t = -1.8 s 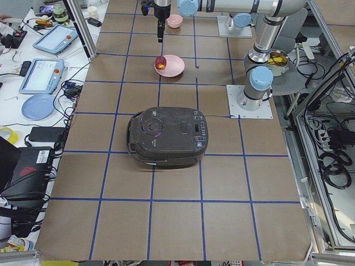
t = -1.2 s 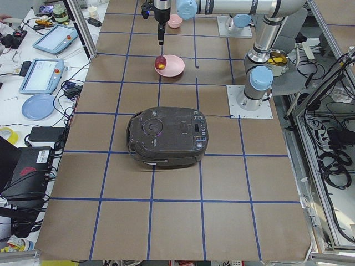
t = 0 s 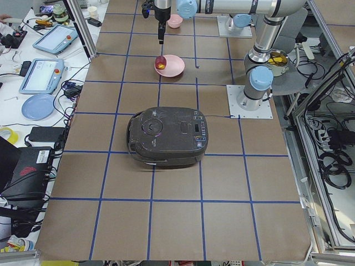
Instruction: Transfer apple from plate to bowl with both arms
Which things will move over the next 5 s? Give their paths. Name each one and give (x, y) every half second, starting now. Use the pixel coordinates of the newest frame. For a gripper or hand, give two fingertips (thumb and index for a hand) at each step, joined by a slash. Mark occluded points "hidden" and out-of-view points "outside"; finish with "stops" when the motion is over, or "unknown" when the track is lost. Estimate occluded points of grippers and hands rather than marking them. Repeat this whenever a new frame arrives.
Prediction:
red apple: (160, 63) (160, 63) (160, 63) (160, 63) (160, 63) (160, 63) (160, 62) (160, 60) (158, 56) (157, 53) (157, 52)
human hand: (7, 21)/(12, 17) (8, 20)/(13, 16) (9, 19)/(14, 15) (11, 18)/(16, 15) (13, 20)/(18, 17) stops
robot's left gripper: (161, 46)/(163, 35) (161, 46)/(162, 35) (157, 47)/(159, 37) (155, 60)/(156, 49) (157, 65)/(158, 55) (159, 68)/(160, 59) (159, 70)/(160, 62) (158, 67)/(159, 60) (156, 64)/(157, 57) (155, 61)/(156, 53) (155, 57)/(156, 50)
robot's right gripper: outside outside outside outside outside outside (169, 5)/outside (173, 23)/(173, 16) (177, 32)/(177, 26) (176, 28)/(176, 27) (174, 27)/(174, 26)

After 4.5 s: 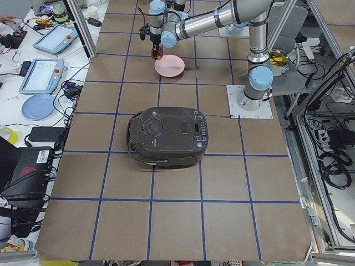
red apple: (157, 53) (157, 52) (157, 50) (157, 49) (159, 45) (161, 40) (164, 36) (166, 32) (168, 31) (169, 33) (171, 35)
robot's left gripper: (155, 60)/(156, 53) (155, 57)/(156, 50) (155, 56)/(156, 49) (155, 57)/(156, 49) (155, 56)/(156, 48) (159, 50)/(160, 42) (166, 40)/(166, 32) (166, 39)/(166, 31) (166, 38)/(166, 30) (169, 41)/(168, 34) (170, 43)/(169, 36)
robot's right gripper: (176, 27)/(176, 27) (174, 27)/(174, 27) (171, 37)/(171, 37) (173, 45)/(173, 45) (171, 44)/(170, 41) (165, 26)/(165, 17) (167, 1)/outside outside outside stops

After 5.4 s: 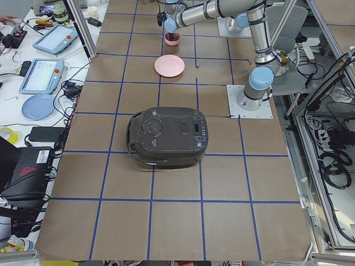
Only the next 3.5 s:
robot's left gripper: (170, 43)/(170, 34) (166, 38)/(167, 28) (164, 46)/(167, 36) (163, 48)/(166, 38) (159, 44)/(161, 33) (160, 47)/(161, 37) stops

